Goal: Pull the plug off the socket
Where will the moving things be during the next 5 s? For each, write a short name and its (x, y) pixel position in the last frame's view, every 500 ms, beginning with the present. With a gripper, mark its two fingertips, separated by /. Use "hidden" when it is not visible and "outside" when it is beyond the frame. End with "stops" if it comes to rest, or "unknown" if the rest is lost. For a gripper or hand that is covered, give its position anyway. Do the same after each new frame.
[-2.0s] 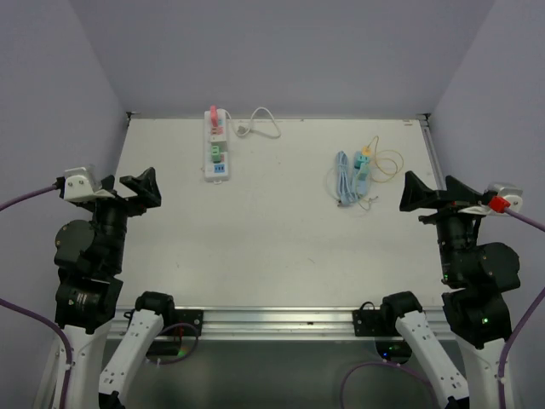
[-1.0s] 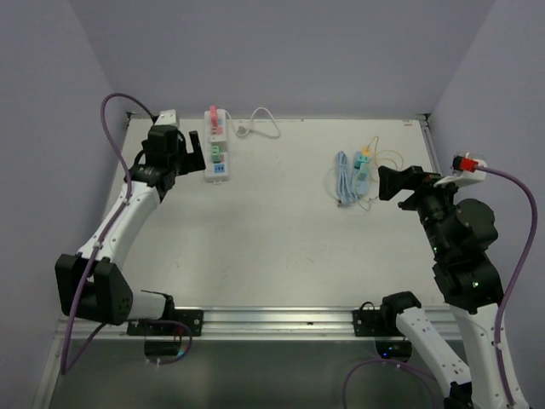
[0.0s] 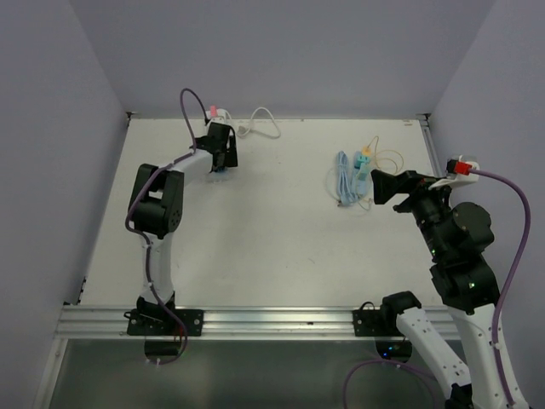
white power strip: (219, 146) (224, 159) (243, 195) (258, 220) (258, 221) (258, 221) (262, 221) (271, 221) stops
green plug: hidden hidden hidden hidden hidden (255, 233) (261, 234) (273, 235) (274, 235) (274, 235) hidden
white cube adapter: hidden hidden hidden hidden (261, 221) (262, 221) (266, 221) (276, 221) (277, 221) (277, 221) hidden
pink plug: (214, 116) (219, 128) (242, 160) (263, 183) stops
robot's left gripper: (205, 164)/(229, 162) (208, 172)/(230, 170) (229, 216)/(253, 216) (241, 238)/(269, 241) (240, 232)/(265, 235) (217, 256)/(229, 256) (234, 251)/(245, 252) (241, 243)/(261, 244) (256, 228)/(278, 227) (265, 233)/(281, 232) (265, 237)/(272, 237)
robot's right gripper: (374, 169)/(406, 170) (372, 170)/(404, 171) (360, 180)/(389, 179) (345, 187)/(373, 186) (318, 216)/(339, 218) (297, 236)/(306, 237) (284, 230)/(291, 230) (289, 239)/(297, 240) (286, 238)/(294, 239) (282, 241)/(288, 242) (278, 240)/(281, 241)

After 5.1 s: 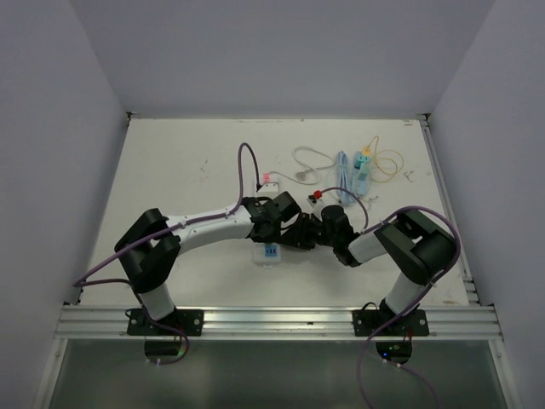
robot's left gripper: (264, 236)/(272, 236) (261, 235)/(269, 235) (265, 224)/(273, 223) (213, 199)/(221, 197) (202, 185)/(208, 181) (192, 184)/(210, 169) (208, 191)/(234, 182) (249, 204)/(278, 205) (251, 212)/(276, 214) (257, 215)/(274, 216) (259, 215)/(276, 216)
robot's right gripper: (277, 240)/(281, 241) (273, 239)/(276, 240) (270, 237)/(273, 238) (277, 242)/(287, 242) (280, 240)/(294, 238) (282, 240)/(298, 237) (287, 242)/(308, 239) (291, 241)/(313, 239) (291, 241)/(313, 239) (284, 243)/(305, 243) (270, 237)/(285, 241)

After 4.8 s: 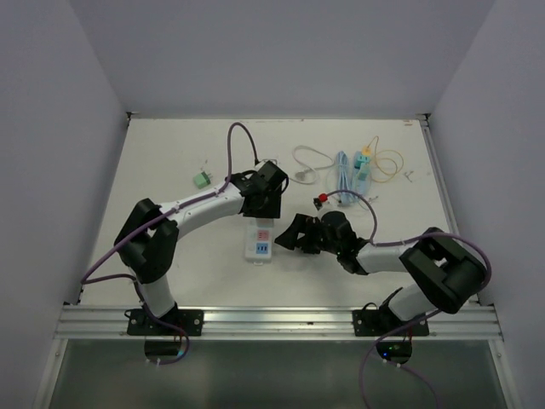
white cube adapter: (265, 217) (268, 217) (269, 217) (263, 210) (218, 198) (195, 199) (193, 200) hidden (193, 200) hidden hidden
robot's left gripper: (258, 215)/(275, 216) (262, 214)/(279, 214) (261, 215)/(278, 213) (259, 206)/(276, 204) (209, 187)/(225, 182) (184, 201)/(200, 198) (181, 200)/(203, 195) (190, 197)/(218, 189) (239, 206)/(265, 198) (261, 211)/(275, 207) (264, 209)/(270, 207)
robot's right gripper: (276, 240)/(293, 243) (265, 236)/(278, 241) (269, 240)/(273, 242) (272, 240)/(276, 242) stops

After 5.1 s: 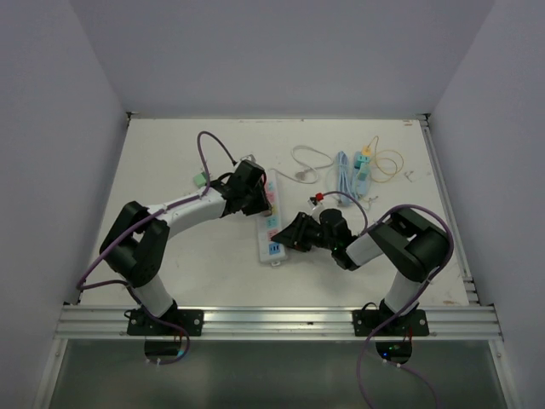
white power strip: (270, 216) (267, 214) (269, 211) (269, 210) (269, 210) (269, 210) (268, 210) (268, 210) (267, 215) (264, 233) (263, 240)
brown plug: (266, 208) (262, 206) (256, 189) (240, 195) (215, 206) (212, 204) (208, 199) (208, 199) (208, 199) hidden hidden
pink plug: (261, 182) (259, 180) (261, 178) (261, 178) (261, 178) (261, 178) (260, 178) (259, 179) (260, 182) (261, 198) (261, 203)
robot's left gripper: (263, 209)/(270, 207) (259, 207)/(266, 204) (254, 190)/(260, 187) (234, 196)/(240, 193) (209, 208)/(218, 203) (200, 209)/(223, 197) (224, 182)/(247, 173) (250, 180)/(265, 175) (258, 180)/(261, 179) (261, 199)/(264, 199) (260, 204)/(264, 203)
robot's right gripper: (274, 239)/(278, 241) (272, 237)/(276, 240) (273, 234)/(278, 237) (274, 234)/(278, 237) (274, 234)/(278, 237) (273, 233)/(278, 236) (273, 234)/(278, 236) (273, 233)/(277, 236) (272, 233)/(277, 236) (268, 225)/(278, 229) (268, 224)/(274, 228)

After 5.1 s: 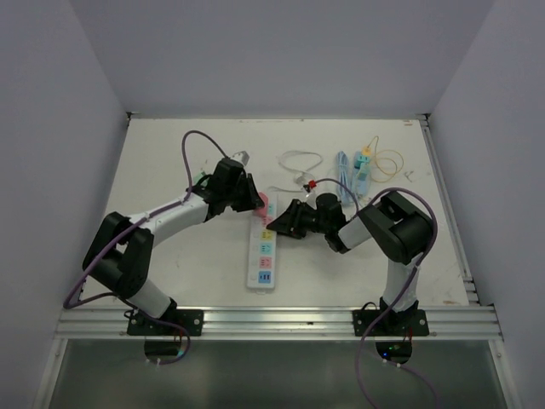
white power strip: (263, 241) (268, 242) (272, 242) (273, 242) (274, 242) (270, 232) (260, 200) (258, 171) (259, 164) stops
pink plug: (261, 204) (255, 199) (241, 201) (216, 215) (205, 221) (202, 225) stops
robot's left gripper: (260, 205)/(264, 205) (258, 201)/(262, 201) (234, 198)/(237, 198) (214, 215)/(217, 213) (201, 222)/(204, 220) (182, 220)/(205, 205) (152, 195)/(180, 182) (150, 202)/(179, 190) stops
robot's right gripper: (268, 226)/(273, 229) (272, 228)/(277, 230) (277, 226)/(282, 228) (278, 226)/(284, 228) (278, 226)/(284, 228) (275, 221)/(281, 223) (266, 183)/(272, 186) (265, 149)/(275, 156) (291, 144)/(314, 149) (356, 161)/(380, 169) (352, 175)/(373, 182)

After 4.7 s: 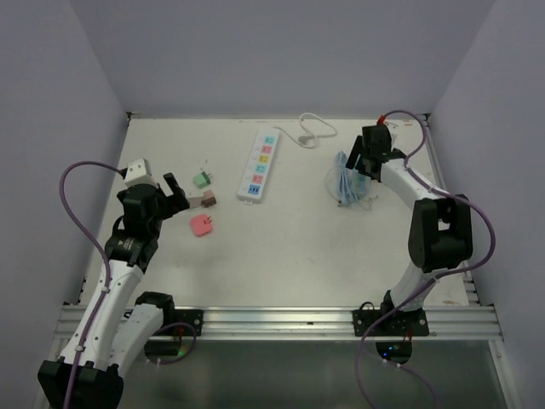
blue power strip with plugs: (362, 173) (360, 173) (337, 189) (305, 217) (298, 238) (304, 241) stops
bundled blue cable: (344, 179) (342, 179) (321, 197) (291, 229) (276, 252) (278, 255) (278, 257) stops
robot's left gripper: (152, 202)/(182, 191) (153, 202)/(182, 191) (157, 201)/(187, 192) (187, 210)/(213, 204) (227, 223)/(251, 219) (253, 228)/(277, 224) (262, 236)/(282, 234) (265, 252)/(285, 251) (265, 250)/(287, 249) (252, 239)/(278, 238) (248, 237)/(274, 235)
robot's right gripper: (355, 166)/(378, 173) (352, 175)/(369, 180) (343, 186)/(355, 188) (299, 222)/(308, 220) (298, 246)/(306, 243) (301, 243)/(322, 236) (309, 224)/(330, 222) (304, 230)/(323, 230) (302, 234)/(314, 235) (301, 235)/(311, 235) (299, 238)/(311, 238)

